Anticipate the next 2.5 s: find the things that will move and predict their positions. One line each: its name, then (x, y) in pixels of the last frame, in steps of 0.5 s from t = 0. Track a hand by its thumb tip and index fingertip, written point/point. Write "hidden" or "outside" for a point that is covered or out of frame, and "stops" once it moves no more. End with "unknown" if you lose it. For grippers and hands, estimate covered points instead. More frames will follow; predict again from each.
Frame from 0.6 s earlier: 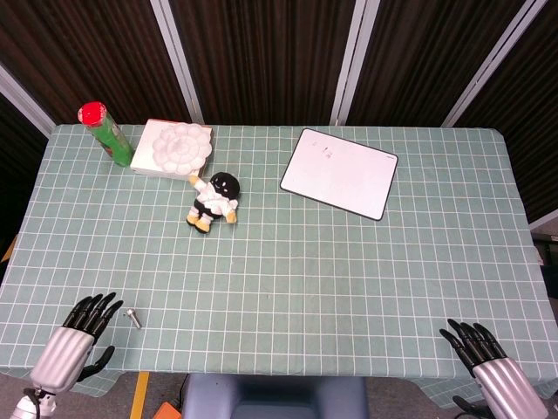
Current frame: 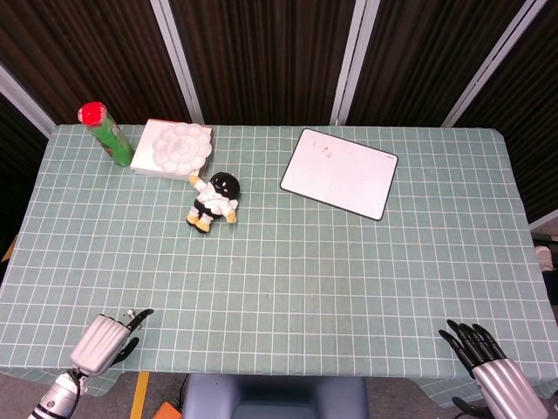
small silver metal bolt: (133, 318) (133, 318) (134, 317) (136, 313) (139, 307) (141, 303)
left robot hand: (138, 339)/(153, 311) (135, 334)/(146, 317) (138, 328)/(143, 316) (140, 319)/(142, 310) (138, 312)/(138, 303) (136, 310)/(141, 296)

